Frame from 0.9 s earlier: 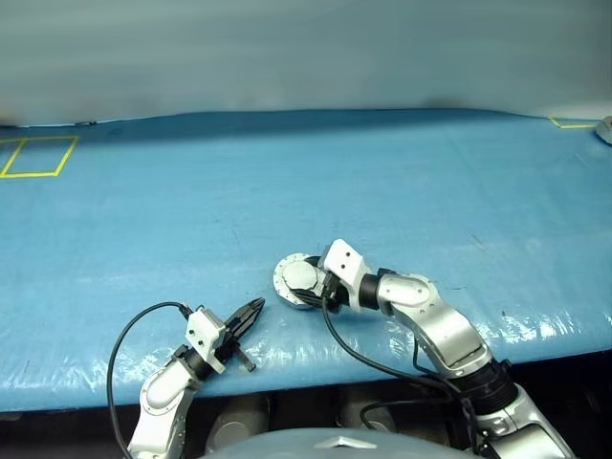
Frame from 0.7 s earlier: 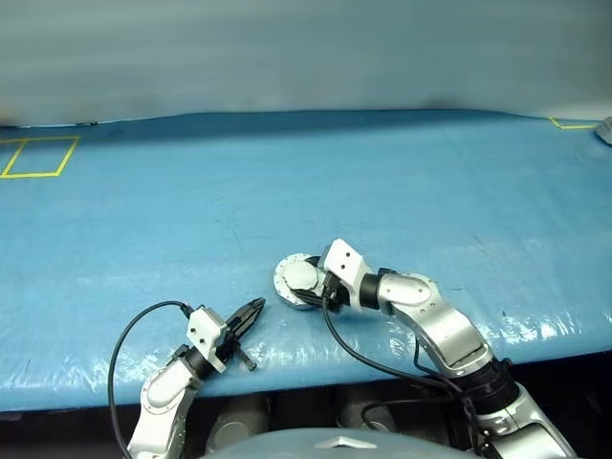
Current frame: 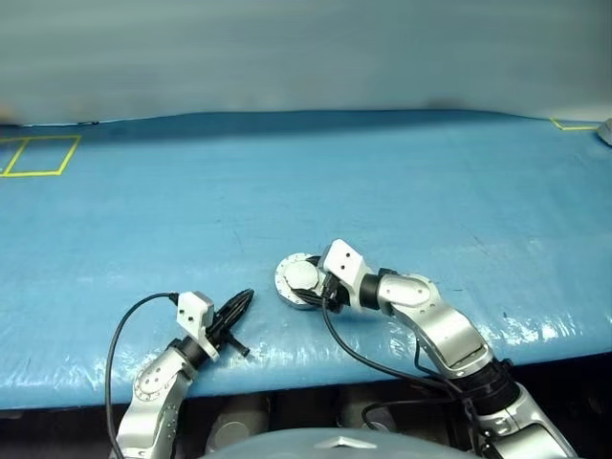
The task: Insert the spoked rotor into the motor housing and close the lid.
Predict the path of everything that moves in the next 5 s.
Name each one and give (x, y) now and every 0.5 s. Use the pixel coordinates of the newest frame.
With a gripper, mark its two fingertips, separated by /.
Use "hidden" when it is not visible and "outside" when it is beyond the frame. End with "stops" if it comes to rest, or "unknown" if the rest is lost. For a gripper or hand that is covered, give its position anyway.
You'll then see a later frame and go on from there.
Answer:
round silver lid: (301, 276) (301, 276) (301, 276) (304, 275) (308, 275) (309, 275) (306, 273) (304, 272) (300, 271) (294, 234) (273, 239)
round grey motor housing: (301, 284) (301, 284) (301, 284) (304, 283) (308, 283) (309, 283) (306, 282) (304, 280) (300, 278) (295, 241) (274, 245)
left gripper: (251, 290)/(253, 293) (274, 272)/(274, 275) (286, 281)/(285, 285) (288, 278)/(287, 282) (290, 275)/(289, 279) (291, 274)/(290, 278) (288, 273)/(287, 277) (285, 273)/(284, 276) (279, 254)/(265, 258) (255, 245)/(254, 268) (257, 249)/(266, 273)
right gripper: (291, 289)/(306, 259) (291, 289)/(306, 259) (291, 289)/(306, 259) (294, 288)/(309, 259) (315, 283)/(344, 262) (316, 272)/(324, 289) (317, 273)/(324, 289) (319, 273)/(324, 290) (318, 272)/(323, 288) (314, 236)/(317, 253) (295, 239)/(299, 257)

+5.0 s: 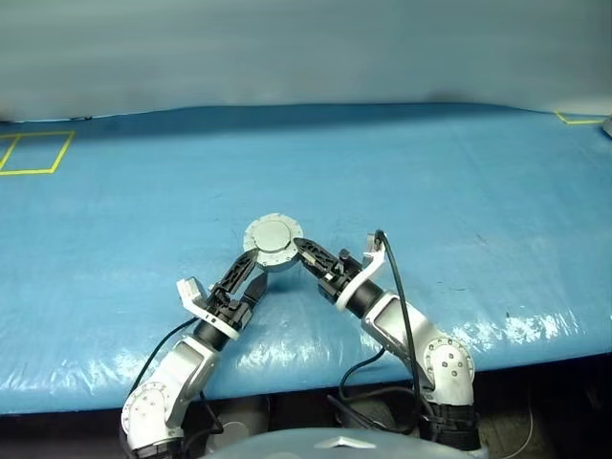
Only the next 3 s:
round silver lid: (273, 239) (268, 253) (269, 257) (259, 233) (251, 206) (246, 179) (235, 193)
round grey motor housing: (274, 245) (269, 257) (269, 261) (260, 238) (251, 210) (246, 185) (235, 199)
left gripper: (257, 249)/(266, 273) (253, 245)/(263, 273) (258, 251)/(263, 272) (251, 226)/(254, 246) (244, 198)/(246, 217) (242, 171)/(245, 187) (232, 215)/(230, 224)
right gripper: (295, 239)/(299, 257) (289, 251)/(294, 268) (289, 253)/(294, 270) (301, 268)/(322, 266) (311, 285)/(344, 265) stops

